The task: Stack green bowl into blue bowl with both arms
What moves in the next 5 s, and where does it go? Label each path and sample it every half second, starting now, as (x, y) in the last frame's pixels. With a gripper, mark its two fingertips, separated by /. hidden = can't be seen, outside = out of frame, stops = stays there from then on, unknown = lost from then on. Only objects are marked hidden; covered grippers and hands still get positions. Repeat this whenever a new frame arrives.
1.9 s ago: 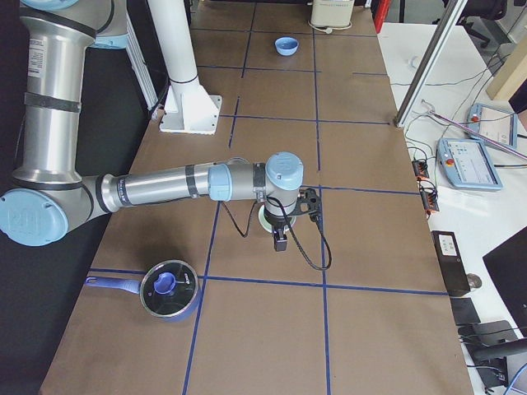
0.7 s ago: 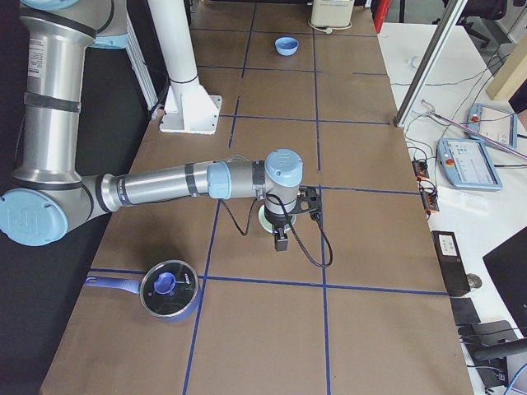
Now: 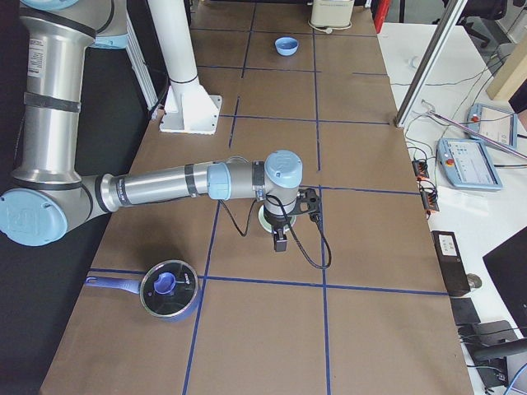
blue bowl: (287, 46) (287, 46) (287, 46) (290, 51) (293, 56) (295, 63) (293, 80) (291, 98) (289, 112) stops
left gripper: (280, 252)/(280, 249) (280, 252)/(280, 249) (280, 252)/(280, 249) (280, 251)/(280, 248) (280, 251)/(280, 247) (280, 250)/(280, 247) (280, 249)/(280, 246) (281, 248)/(281, 245) (281, 248)/(281, 244) (280, 249)/(280, 240) (279, 250)/(279, 236)
right gripper: outside (286, 16)/(286, 13) (286, 33)/(286, 30) (289, 42)/(289, 39) (291, 50)/(291, 47) (294, 58)/(294, 56) (291, 75)/(291, 72) (289, 91)/(289, 88) (288, 103)/(287, 99) (288, 94)/(287, 90) (289, 85)/(287, 80)

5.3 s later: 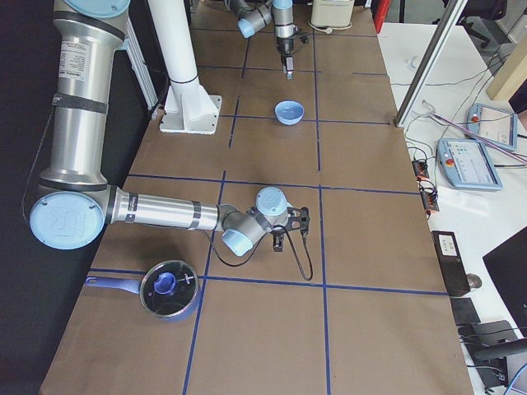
green bowl: (277, 217) (283, 182) (289, 146) (295, 114) (293, 110) (291, 106) (290, 107) (288, 109) stops
left gripper: (278, 251)/(278, 234) (282, 209)/(282, 195) (286, 167)/(286, 157) (290, 129)/(290, 122) (289, 122)/(289, 117) (288, 116)/(288, 113) (287, 117)/(287, 113) (285, 118)/(286, 115) (284, 121)/(286, 116) (282, 124)/(287, 115) (286, 172)/(289, 164)
right gripper: (290, 79)/(287, 74) (289, 74)/(285, 69) (288, 69)/(284, 64) (287, 64)/(283, 60) (286, 59)/(281, 55) (285, 54)/(279, 50) (285, 53)/(279, 49) (285, 54)/(279, 49) (285, 54)/(279, 49) (284, 52)/(278, 48) (283, 38)/(280, 34)

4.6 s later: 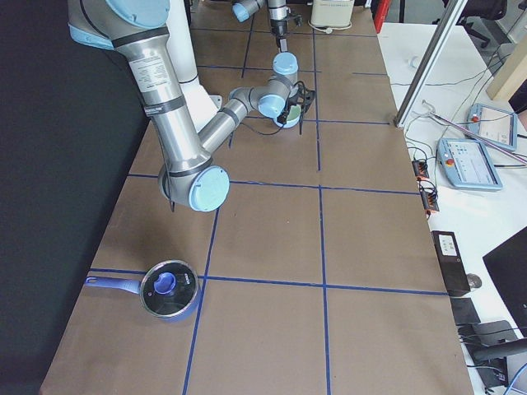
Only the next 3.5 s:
left gripper: (282, 124)/(287, 114) (288, 187)/(290, 179) (288, 231)/(288, 225) (282, 259)/(282, 254) (278, 280)/(278, 276) (278, 276)/(278, 273) (278, 274)/(278, 270) (278, 272)/(278, 267)
right gripper: (284, 52)/(278, 48) (282, 34)/(280, 29) outside outside outside outside outside outside

